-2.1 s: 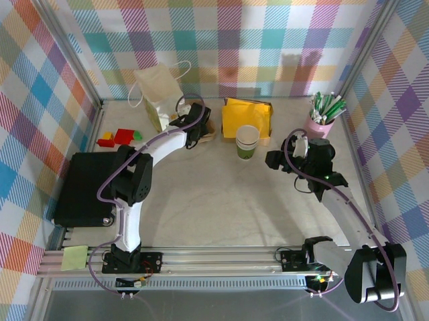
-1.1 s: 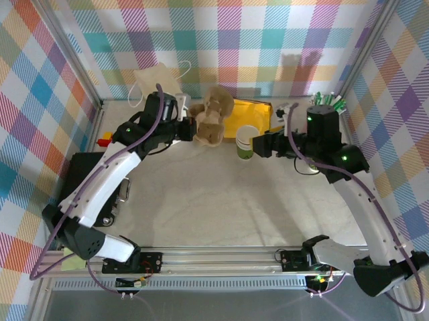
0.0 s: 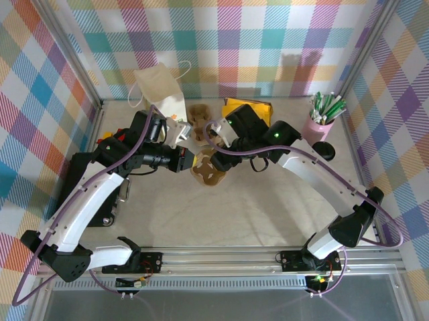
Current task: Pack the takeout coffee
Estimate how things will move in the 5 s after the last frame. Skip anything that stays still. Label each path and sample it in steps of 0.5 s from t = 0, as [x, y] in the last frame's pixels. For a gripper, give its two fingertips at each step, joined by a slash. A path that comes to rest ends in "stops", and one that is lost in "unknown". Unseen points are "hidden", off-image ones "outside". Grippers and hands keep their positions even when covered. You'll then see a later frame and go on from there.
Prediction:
brown pulp cup carrier: [211, 159] [212, 159] [217, 162] [226, 170] [229, 172] [231, 174] [238, 171] [241, 159] [236, 151] [225, 157] [218, 161]
white printed paper bag: [163, 104] [163, 104] [163, 104] [163, 104] [163, 104] [163, 104] [164, 121] [178, 152] [205, 175] [210, 177] [213, 179]
robot's left gripper: [195, 160]/[195, 160] [195, 159]/[195, 159] [179, 143]/[194, 146] [131, 105]/[147, 98] [137, 101]/[149, 96] [144, 94]/[145, 94] [141, 107]/[141, 106] [160, 134]/[160, 134] [195, 157]/[195, 157] [198, 160]/[198, 160] [199, 161]/[199, 161]
robot's right gripper: [215, 161]/[229, 148] [214, 164]/[224, 153] [221, 164]/[228, 157] [230, 173]/[236, 166] [232, 174]/[238, 168] [233, 175]/[239, 169] [238, 171]/[245, 164] [240, 160]/[246, 152] [228, 153]/[232, 145] [215, 162]/[217, 158] [219, 171]/[223, 168]

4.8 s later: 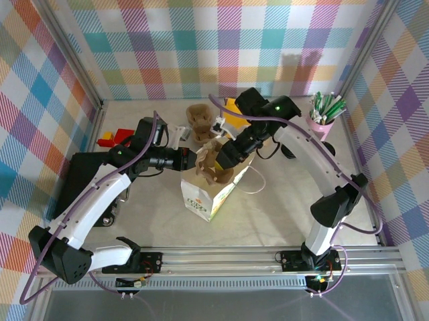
brown pulp cup carrier: [219, 160] [218, 163] [218, 166] [219, 165] [221, 164] [219, 169] [218, 170] [218, 171] [218, 172] [218, 177] [217, 182]
robot's left gripper: [199, 160]/[199, 160] [201, 162]/[201, 162] [202, 164]/[202, 164] [203, 164]/[203, 164] [203, 167]/[203, 167] [203, 166]/[203, 166] [191, 161]/[199, 164] [186, 165]/[193, 166] [188, 165]/[194, 166] [193, 163]/[201, 165] [198, 160]/[203, 161]
robot's right gripper: [217, 168]/[220, 165] [221, 170]/[226, 167] [221, 174]/[227, 170] [218, 169]/[224, 166] [221, 167]/[227, 164] [221, 174]/[226, 170] [219, 172]/[225, 169] [220, 165]/[226, 163] [221, 171]/[226, 166] [222, 179]/[226, 173] [222, 184]/[227, 178]

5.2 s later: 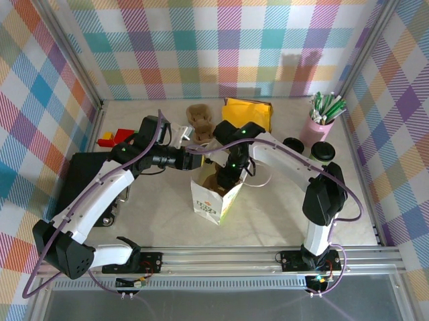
robot's left gripper: [198, 160]/[204, 161] [198, 160]/[203, 161] [192, 160]/[199, 161] [196, 149]/[203, 152] [225, 164]/[229, 166] [223, 182]/[224, 183] [223, 191]/[223, 191] [222, 197]/[222, 198] [223, 197]/[223, 197] [223, 183]/[223, 183] [220, 162]/[223, 163]
robot's right gripper: [224, 187]/[228, 180] [223, 192]/[230, 180] [215, 180]/[224, 165] [227, 149]/[242, 143] [245, 156]/[260, 160] [242, 159]/[256, 164] stops

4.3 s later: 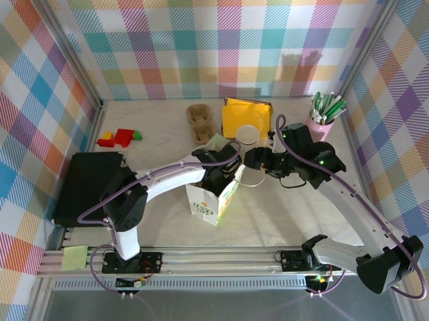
robot's left gripper: [222, 192]/[222, 192] [222, 171]/[222, 171] [210, 149]/[215, 150] [182, 138]/[188, 140] [164, 134]/[172, 136] [169, 134]/[177, 136] [173, 134]/[181, 136] [169, 134]/[177, 136] [177, 152]/[192, 157] [184, 163]/[200, 169] [183, 163]/[199, 169]
robot's right gripper: [244, 161]/[257, 167] [243, 161]/[257, 166] [238, 156]/[251, 163] [232, 158]/[236, 159] [234, 160]/[234, 159] [234, 161]/[234, 161] [230, 152]/[232, 152] [236, 136]/[250, 141] [301, 134]/[323, 143] [312, 145]/[335, 153] [313, 148]/[334, 153]

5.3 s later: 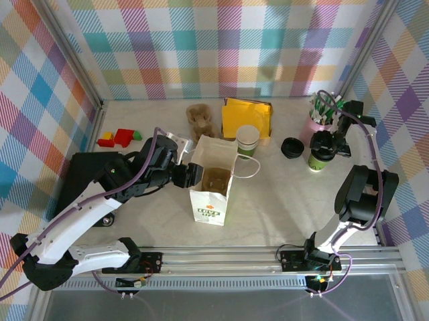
brown pulp cup carrier: [215, 187] [215, 187] [215, 187] [215, 187] [215, 187] [215, 187] [215, 187] [215, 187] [215, 187] [215, 187] [228, 188]
white printed paper bag: [212, 180] [212, 180] [212, 180] [212, 180] [212, 180] [212, 180] [212, 180] [212, 180] [212, 180] [212, 180] [230, 182]
green coffee cup with black lid: [320, 156] [320, 156] [320, 156] [320, 156] [320, 156] [320, 156] [310, 161] [300, 158] [292, 149] [284, 140] [270, 126]
robot's left gripper: [183, 164]/[199, 169] [183, 164]/[199, 169] [183, 163]/[200, 169] [184, 165]/[200, 170] [184, 165]/[200, 171] [183, 165]/[200, 171] [183, 166]/[200, 171] [182, 165]/[199, 170] [178, 168]/[195, 172] [187, 182]/[202, 183] [213, 193]/[226, 194]
robot's right gripper: [315, 148]/[336, 152] [316, 147]/[335, 152] [317, 148]/[334, 152] [316, 149]/[335, 153] [315, 149]/[332, 152] [315, 150]/[332, 152] [310, 151]/[327, 153] [293, 160]/[310, 161] [285, 151]/[304, 151] [279, 135]/[300, 134] [268, 120]/[289, 119]

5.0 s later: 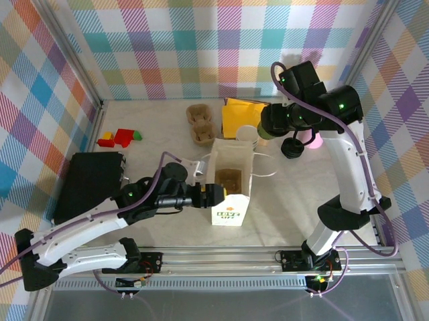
brown pulp cup carrier: [228, 188] [234, 188] [237, 189] [237, 189] [237, 189] [237, 189] [231, 187] [223, 185] [218, 188] stops
white printed paper bag: [230, 182] [237, 182] [239, 183] [239, 183] [239, 183] [239, 183] [234, 182] [226, 181] [223, 185] [220, 186] [219, 187]
green coffee cup with black lid: [270, 126] [253, 132] [241, 148] [239, 171] [241, 179] [243, 181] [244, 181] [242, 180] [233, 181] [225, 185] [220, 188]
robot's left gripper: [213, 193]/[225, 193] [214, 190]/[229, 193] [191, 175]/[208, 178] [190, 152]/[207, 151] [209, 149]/[223, 148] [221, 146]/[229, 147] [218, 143]/[218, 143] [205, 145]/[205, 145] [196, 150]/[202, 148] [185, 149]/[195, 146] [177, 152]/[188, 150]
robot's right gripper: [268, 120]/[289, 119] [253, 124]/[273, 121] [242, 142]/[262, 138] [234, 165]/[253, 160] [235, 173]/[254, 169] [236, 175]/[255, 171] [237, 177]/[256, 172] [236, 177]/[255, 172] [228, 176]/[247, 171] [213, 180]/[232, 175] [209, 183]/[227, 176]

